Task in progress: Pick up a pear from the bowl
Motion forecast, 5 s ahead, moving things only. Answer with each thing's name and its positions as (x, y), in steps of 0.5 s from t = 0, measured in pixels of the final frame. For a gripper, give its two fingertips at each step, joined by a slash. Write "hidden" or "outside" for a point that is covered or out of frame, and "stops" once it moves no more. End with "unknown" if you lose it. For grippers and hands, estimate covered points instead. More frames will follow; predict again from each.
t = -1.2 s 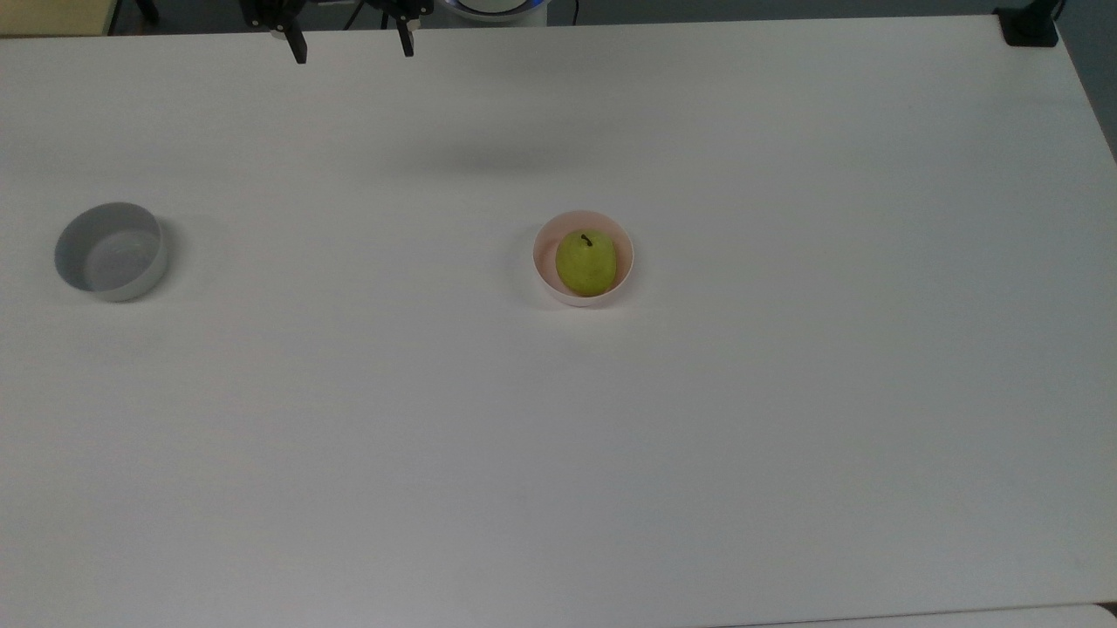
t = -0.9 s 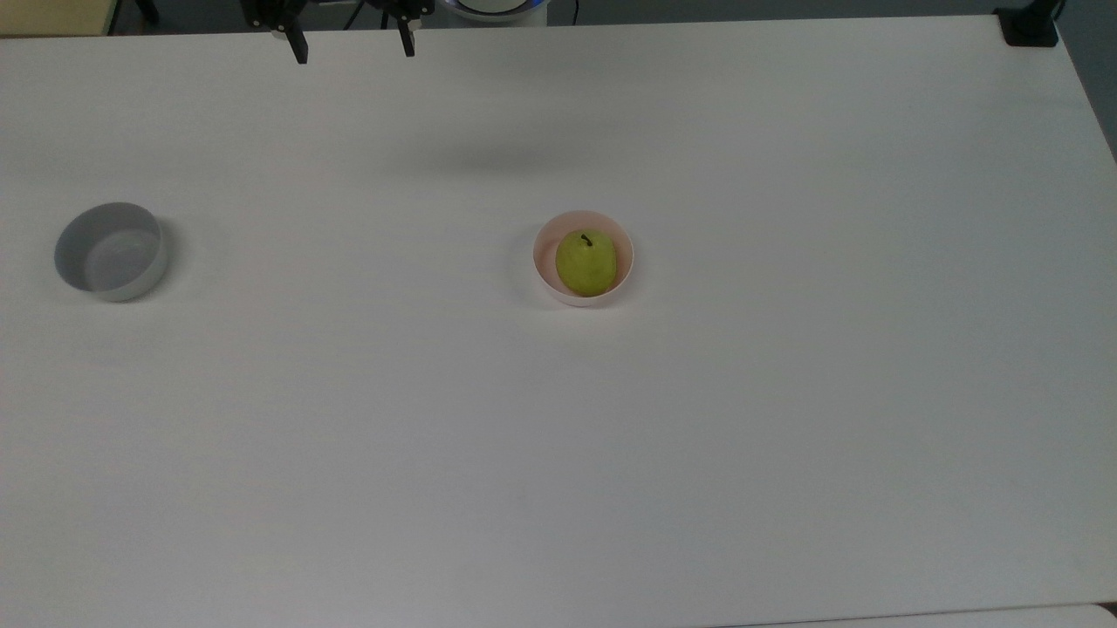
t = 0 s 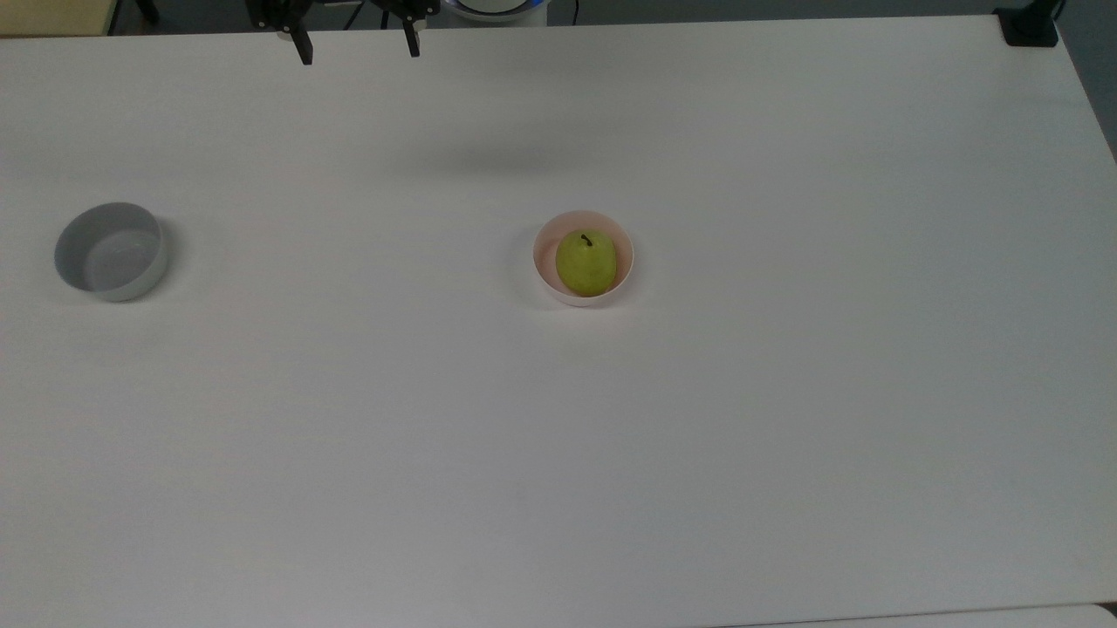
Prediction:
green pear: (586, 263) (586, 263) (586, 263) (586, 263) (586, 263) (586, 263) (586, 263) (584, 264) (583, 262) (575, 219) (525, 141)
black robot gripper: (307, 63)/(415, 54) (320, 69)/(424, 41) (370, 76)/(466, 37) (444, 108)/(538, 70) (515, 180)/(605, 152) (549, 233)/(631, 209) (547, 258)/(622, 238) (549, 272)/(615, 254) (555, 270)/(609, 254) (545, 225)/(603, 210) (492, 146)/(557, 135)

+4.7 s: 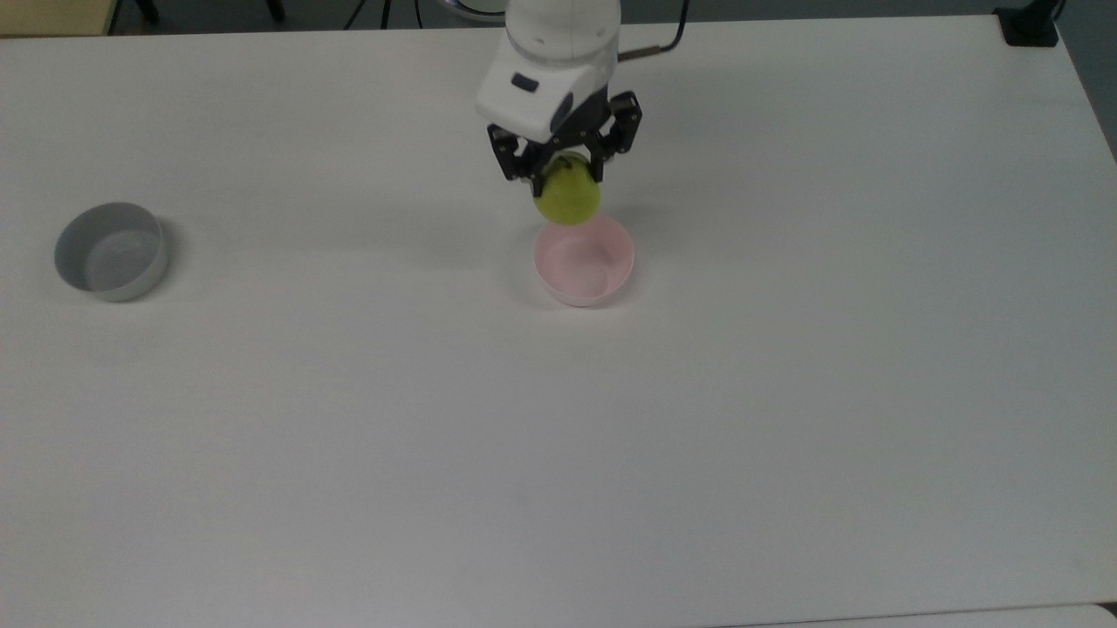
green pear: (567, 188) (489, 100) (431, 71) (363, 64) (296, 116) (269, 216) (270, 258) stops
black robot gripper: (536, 195)/(597, 181) (455, 105)/(523, 96) (393, 73)/(465, 66) (323, 69)/(396, 58) (256, 119)/(327, 113) (233, 216)/(298, 212) (234, 254)/(297, 253) (218, 249)/(302, 249) (216, 221)/(303, 226) (194, 134)/(284, 140) (210, 48)/(302, 61)

